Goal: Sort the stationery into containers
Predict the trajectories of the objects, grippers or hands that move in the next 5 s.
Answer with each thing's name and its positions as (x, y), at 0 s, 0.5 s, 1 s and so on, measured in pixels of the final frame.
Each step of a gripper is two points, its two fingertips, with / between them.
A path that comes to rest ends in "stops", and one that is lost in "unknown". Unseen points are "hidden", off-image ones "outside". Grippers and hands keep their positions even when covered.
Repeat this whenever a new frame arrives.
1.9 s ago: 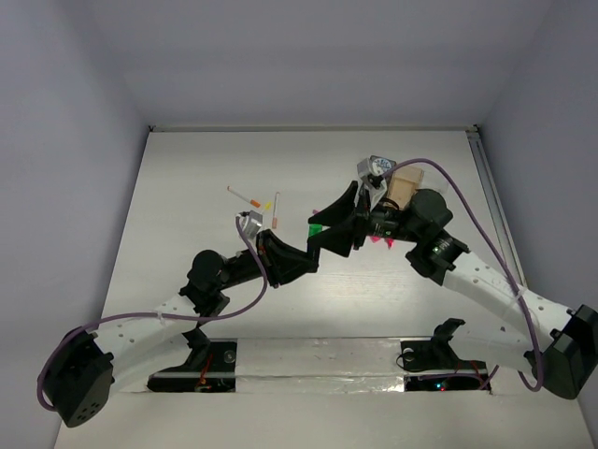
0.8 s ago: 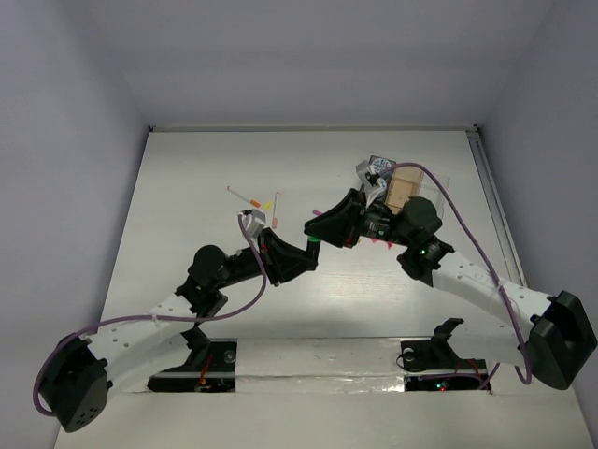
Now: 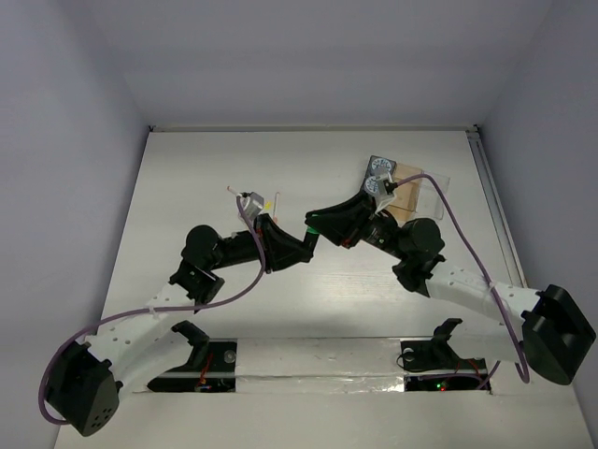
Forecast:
green-capped black highlighter: (310, 239) (309, 239) (307, 239) (300, 280) (311, 286) (361, 222) (406, 187) (406, 185) (401, 191) stops
robot's left gripper: (310, 247)/(310, 248) (309, 240)/(309, 242) (310, 244)/(310, 245) (284, 176)/(284, 176) (276, 184)/(276, 184) (288, 226)/(288, 226) (305, 240)/(305, 240) stops
robot's right gripper: (304, 224)/(304, 220) (303, 219)/(304, 216) (295, 229)/(296, 226) (300, 303)/(301, 300) (297, 280)/(300, 278) (359, 206)/(363, 206) (416, 173)/(421, 174) (405, 174)/(410, 176) (396, 159)/(418, 165) (384, 214)/(385, 214) (380, 230)/(400, 236)

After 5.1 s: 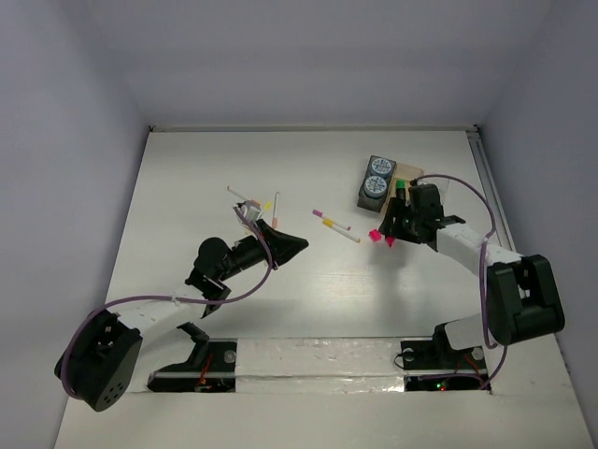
pink-tipped black highlighter: (390, 232) (390, 232) (389, 231) (390, 226) (354, 238) (333, 252) (328, 252) (323, 248) (313, 239) (305, 235) (298, 235)
robot's left gripper: (305, 241)/(305, 241) (306, 242)/(306, 242) (305, 241)/(305, 241) (306, 242)/(306, 242) (317, 244)/(320, 245) (318, 243)/(322, 242) (319, 234)/(322, 234) (320, 238)/(323, 239) (321, 237)/(322, 237) (295, 223)/(296, 223) (291, 225)/(291, 224)
robot's right gripper: (381, 228)/(401, 234) (386, 231)/(400, 235) (387, 231)/(395, 233) (388, 227)/(396, 229) (352, 240)/(359, 239) (331, 257)/(336, 254) (324, 260)/(329, 255) (325, 253)/(330, 248) (322, 254)/(332, 244) (314, 248)/(328, 234) (299, 239)/(302, 228)

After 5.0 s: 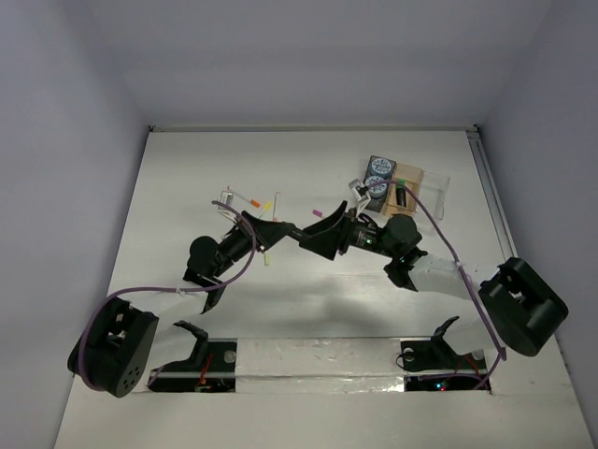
pink-tipped black highlighter: (298, 235) (298, 234) (299, 236) (302, 255) (306, 272) (302, 275) (299, 280) (300, 273) (298, 254) (292, 240) (289, 237)
robot's left gripper: (291, 225)/(291, 225) (290, 223)/(290, 223) (290, 223)/(290, 223) (280, 236)/(284, 239) (281, 256)/(287, 259) (289, 271)/(294, 275) (298, 288)/(300, 290) (301, 291)/(302, 292) (296, 252)/(297, 253) (296, 242)/(296, 243) (298, 244)/(299, 244)
robot's right gripper: (299, 239)/(303, 228) (296, 239)/(297, 233) (295, 238)/(295, 237) (293, 253)/(294, 250) (309, 281)/(310, 278) (303, 282)/(303, 279) (300, 288)/(300, 286) (301, 289)/(302, 285) (300, 266)/(306, 248) (293, 245)/(297, 230) (292, 235)/(294, 229)

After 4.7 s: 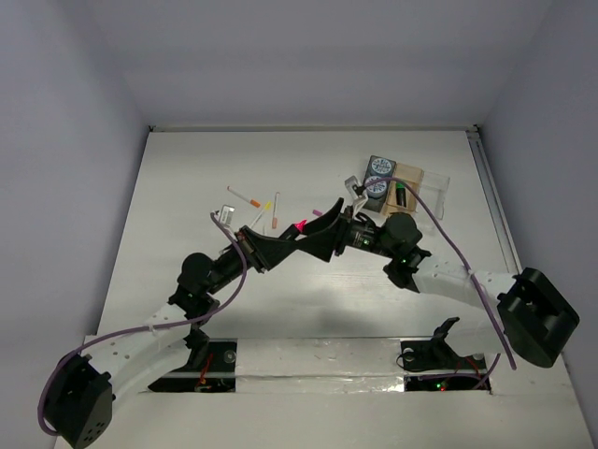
pink-tipped black highlighter: (290, 234) (289, 238) (288, 243) (284, 245) (287, 251) (292, 254) (297, 253) (301, 245) (304, 240) stops
robot's left gripper: (295, 242)/(296, 242) (300, 245)/(300, 245) (302, 248)/(302, 249) (305, 251)/(307, 254) (306, 260)/(308, 263) (306, 262)/(308, 264) (309, 263)/(310, 264) (306, 254)/(307, 255) (309, 248)/(310, 249) stops
robot's right gripper: (294, 240)/(298, 228) (291, 234)/(292, 229) (292, 232)/(293, 230) (282, 239)/(283, 236) (284, 250)/(285, 247) (293, 255)/(294, 252) (294, 254)/(295, 251) (317, 231)/(325, 218) (351, 221)/(352, 221) (367, 224)/(385, 224) (366, 227)/(381, 226)

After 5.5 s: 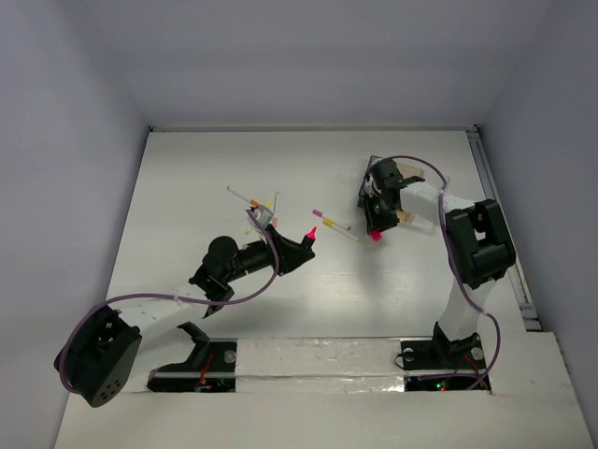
pink-tipped black highlighter: (306, 242) (306, 242) (308, 242) (298, 225) (300, 226) (300, 226) (301, 226) (297, 224) stops
pink highlighter cap: (376, 235) (375, 238) (349, 210) (320, 201) (309, 205) (307, 203) (304, 199) (300, 204) (298, 211) stops
robot's left gripper: (311, 251)/(312, 252) (311, 251)/(312, 252) (312, 251)/(313, 252) (303, 231)/(305, 232) (304, 232)/(306, 233) (305, 232)/(307, 233) (305, 232)/(306, 232) (301, 228)/(303, 228) stops
robot's right gripper: (369, 232)/(378, 231) (370, 233)/(377, 233) (345, 202)/(351, 203) (318, 192)/(324, 193) (308, 195)/(314, 196) (308, 193)/(313, 194) (304, 189)/(310, 190) (299, 194)/(305, 195) (296, 199)/(302, 200) (295, 201)/(300, 202) (295, 205)/(300, 206)

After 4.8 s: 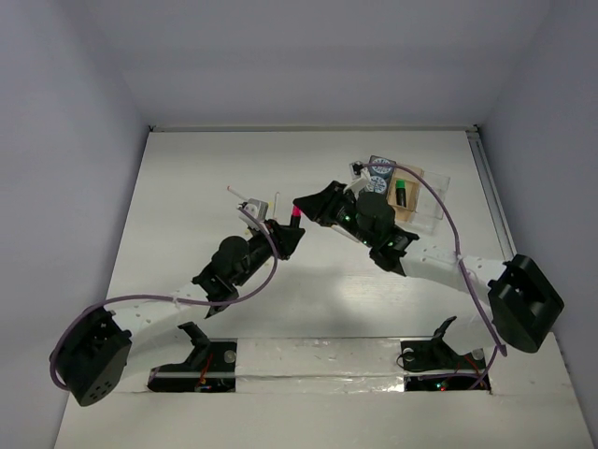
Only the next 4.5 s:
pink-tipped black highlighter: (294, 223) (297, 228) (299, 224) (301, 224) hidden hidden hidden (291, 233) (281, 202) (280, 191)
pink highlighter cap: (296, 210) (301, 215) (303, 212) (305, 213) hidden hidden hidden (295, 222) (284, 188) (281, 175)
robot's left gripper: (298, 227)/(299, 227) (298, 233)/(300, 233) (302, 225)/(304, 226) (302, 225)/(303, 226) (298, 233)/(300, 235) (293, 238)/(295, 240) (289, 245)/(291, 246) (296, 240)/(298, 242) (296, 216)/(297, 217) (289, 182)/(291, 183)
robot's right gripper: (295, 201)/(299, 202) (299, 211)/(303, 211) (301, 206)/(305, 207) (305, 208)/(309, 209) (301, 221)/(305, 222) (296, 227)/(301, 228) (293, 235)/(298, 235) (295, 231)/(299, 230) (300, 269)/(303, 267) (317, 303)/(317, 303)

